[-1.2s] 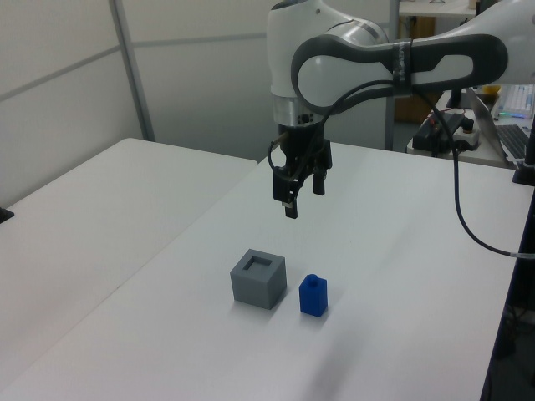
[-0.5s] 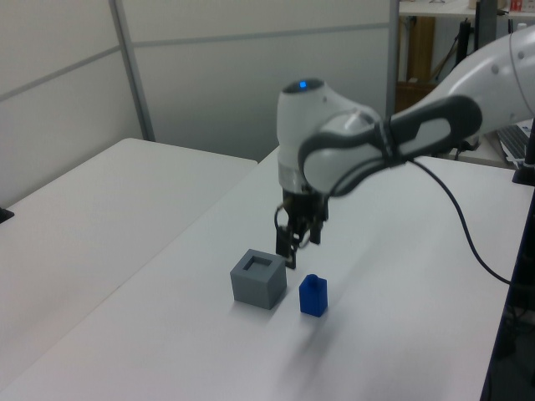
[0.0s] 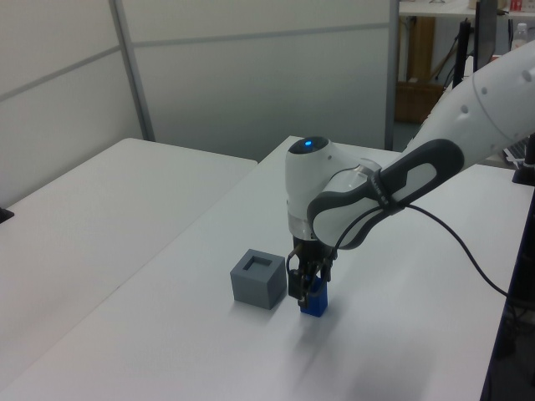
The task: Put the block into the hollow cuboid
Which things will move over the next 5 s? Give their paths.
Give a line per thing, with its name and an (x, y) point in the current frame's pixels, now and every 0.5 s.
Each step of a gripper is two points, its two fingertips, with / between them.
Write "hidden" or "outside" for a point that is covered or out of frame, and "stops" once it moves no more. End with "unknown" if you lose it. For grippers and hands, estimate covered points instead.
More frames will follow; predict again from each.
blue block: (313, 296) (309, 295) (297, 257) (278, 243) (261, 247) (252, 249) (254, 251) stops
gripper: (325, 282)/(304, 307) (317, 289)/(306, 303) (311, 247)/(300, 260) (281, 230)/(271, 243) (268, 239)/(258, 252) (257, 242)/(247, 255) (260, 242)/(249, 254) (266, 243)/(254, 255) stops

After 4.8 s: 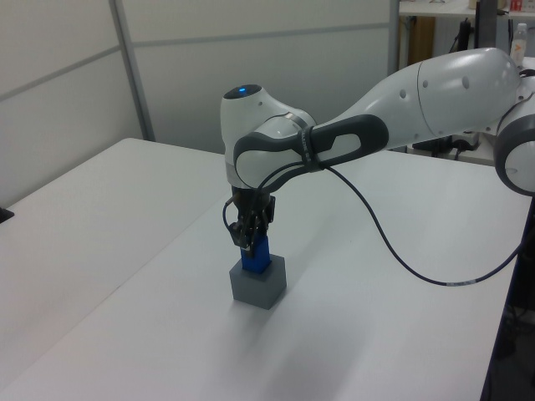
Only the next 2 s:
gripper: (263, 244)/(251, 256) (265, 247)/(253, 260) (267, 233)/(249, 252) (285, 192)/(262, 213) (322, 172)/(300, 193)

